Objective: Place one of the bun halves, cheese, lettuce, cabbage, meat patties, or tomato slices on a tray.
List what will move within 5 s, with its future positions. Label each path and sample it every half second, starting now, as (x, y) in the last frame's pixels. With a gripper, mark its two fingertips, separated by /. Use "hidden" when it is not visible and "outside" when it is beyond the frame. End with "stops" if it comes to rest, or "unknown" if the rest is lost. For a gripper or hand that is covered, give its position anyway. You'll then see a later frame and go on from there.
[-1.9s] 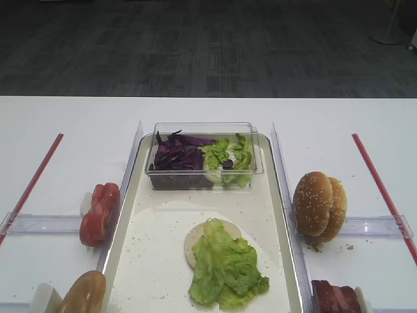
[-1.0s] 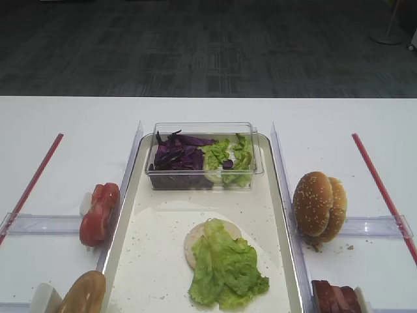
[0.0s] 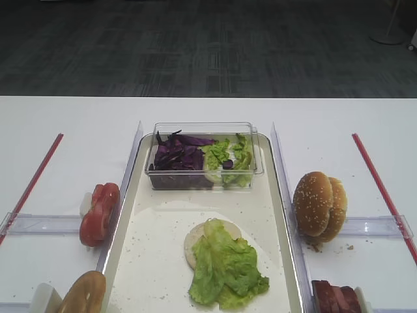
robot's left gripper: outside outside outside outside outside outside outside/(22, 173) (98, 194)/(134, 194) (90, 203)/(127, 205) (99, 201)/(133, 202) (102, 202)/(132, 201)

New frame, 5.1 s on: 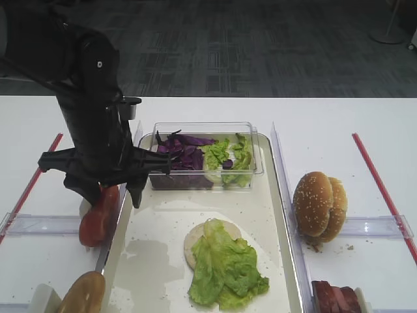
red tomato slices: (104, 213) (105, 213) (105, 213) (104, 213) (103, 203) (96, 185) (115, 190) (164, 190) (219, 186) (226, 207) (227, 228)
robot's left gripper: (103, 201)/(132, 201) (106, 207)/(131, 208) (112, 207)/(121, 207) (113, 206)/(116, 206) (110, 197)/(113, 197) (97, 175)/(100, 175) (107, 180)/(109, 180) (173, 191)/(176, 191) (222, 176)/(225, 176) (228, 199)/(230, 198) (228, 223)/(230, 222)

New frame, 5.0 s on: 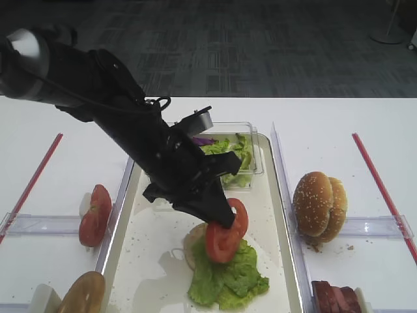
red tomato slices: (227, 230) (226, 237) (222, 236) (216, 238) stops
robot's left gripper: (228, 224)/(230, 224) (226, 233)/(228, 233) (217, 228)/(225, 226) (202, 235)/(222, 230) (195, 237)/(222, 231) (195, 235)/(222, 230) (190, 230)/(217, 224) (191, 219)/(219, 213) (193, 182)/(222, 175) (183, 151)/(215, 142) (106, 165)/(139, 169)

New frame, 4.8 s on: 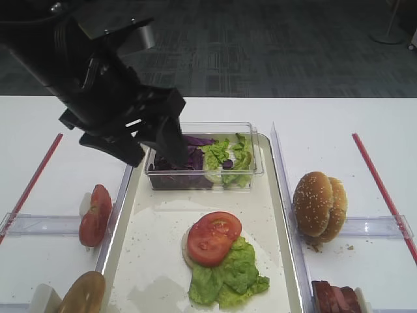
robot's left gripper: (151, 160)/(183, 158) (67, 166)/(101, 174) (51, 164)/(87, 172) outside/(8, 151) outside outside outside outside outside outside outside

